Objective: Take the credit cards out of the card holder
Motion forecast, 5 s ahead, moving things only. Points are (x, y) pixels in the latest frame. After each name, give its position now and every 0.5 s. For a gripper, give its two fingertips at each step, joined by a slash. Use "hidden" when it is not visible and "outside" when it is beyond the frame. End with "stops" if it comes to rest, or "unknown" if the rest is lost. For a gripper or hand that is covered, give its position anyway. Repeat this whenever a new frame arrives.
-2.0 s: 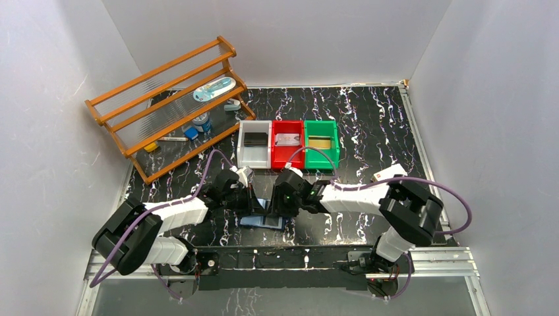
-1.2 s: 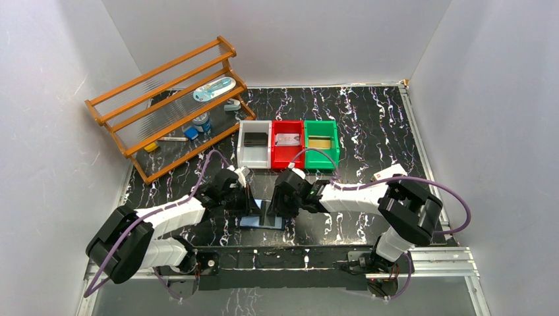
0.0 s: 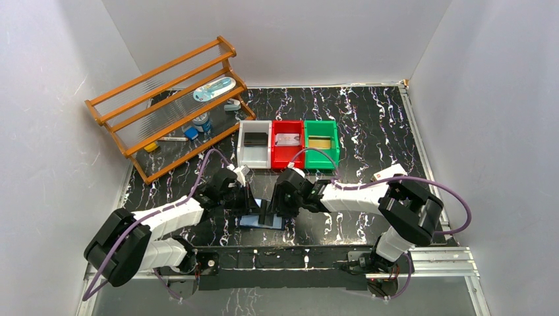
black credit card: (266, 213) (265, 213) (264, 213) (263, 212) (260, 209) (258, 205) (254, 199) (249, 191) (245, 182) (250, 173) (254, 164)
robot's left gripper: (261, 212)/(262, 212) (261, 213)/(261, 213) (259, 212)/(262, 212) (261, 212)/(262, 212) (257, 210)/(258, 210) (259, 214)/(261, 214) (255, 207)/(256, 207) (247, 199)/(248, 199) (241, 195)/(243, 195) (246, 180)/(247, 179) (255, 170)/(256, 170)
robot's right gripper: (268, 212)/(278, 214) (265, 209)/(275, 211) (263, 213)/(272, 215) (264, 212)/(273, 215) (265, 211)/(274, 214) (266, 211)/(274, 214) (270, 211)/(279, 213) (258, 205)/(267, 208) (259, 202)/(272, 205) (270, 168)/(282, 174) (268, 166)/(275, 172)

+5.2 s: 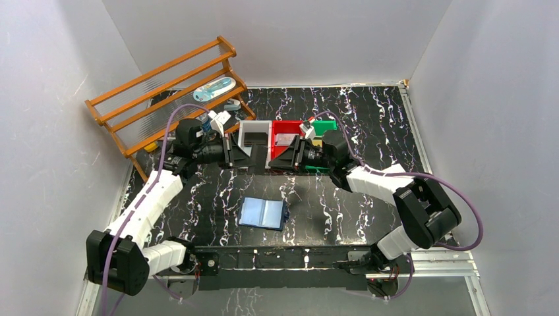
black credit card: (257, 160) (252, 144) (247, 133) (254, 137) stops
robot's left gripper: (255, 162)/(256, 162) (248, 142)/(249, 142) (242, 135)/(243, 135) (248, 134)/(249, 135) (251, 130)/(251, 132) (252, 134)/(252, 135) (253, 133)/(253, 135) (250, 134)/(254, 144) (240, 118)/(256, 133) (225, 165)/(246, 167) (232, 180)/(250, 178)
robot's right gripper: (269, 163)/(271, 165) (276, 159)/(283, 165) (288, 155)/(298, 162) (292, 156)/(303, 164) (295, 155)/(306, 163) (295, 156)/(306, 164) (296, 156)/(307, 164) (296, 156)/(307, 164) (294, 159)/(305, 168) (273, 192)/(286, 197) (270, 205)/(284, 208)

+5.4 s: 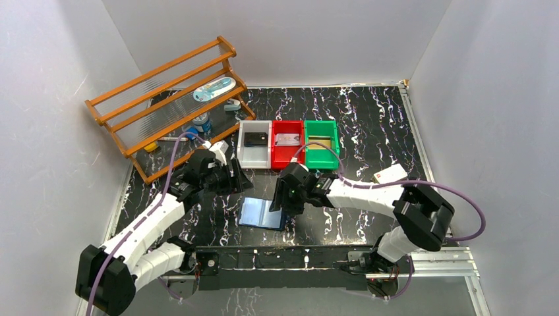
robot's left gripper: (238, 187)/(252, 185) (243, 202)/(256, 198) (245, 211)/(256, 208) (247, 213)/(256, 210) (247, 212)/(258, 209) (240, 207)/(254, 204) (241, 210)/(255, 208) (253, 211)/(261, 209) (260, 211)/(262, 211) (252, 206)/(255, 206) (236, 193)/(249, 194)
robot's right gripper: (270, 209)/(283, 212) (269, 209)/(280, 212) (270, 209)/(281, 212) (269, 209)/(271, 209) (270, 208)/(270, 208) (275, 210)/(276, 211) (275, 210)/(276, 211) (274, 212)/(274, 213) (273, 212)/(274, 213) (274, 210)/(275, 210) (278, 209)/(282, 210)

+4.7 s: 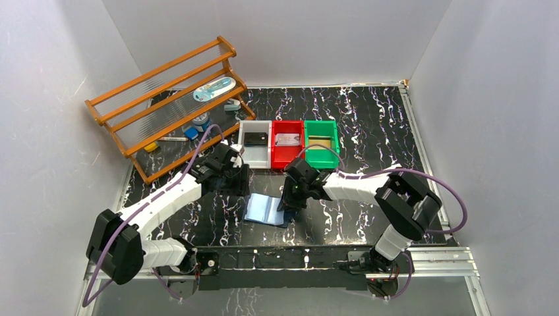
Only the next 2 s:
blue card holder: (267, 210) (274, 210) (280, 210) stops
robot's left gripper: (236, 193)/(249, 194) (243, 207)/(256, 206) (251, 213)/(260, 212) (241, 186)/(259, 185) (189, 142)/(216, 136)
robot's right gripper: (278, 209)/(282, 210) (282, 200)/(292, 202) (294, 202)/(303, 202) (290, 177)/(313, 175) (315, 135)/(342, 133)

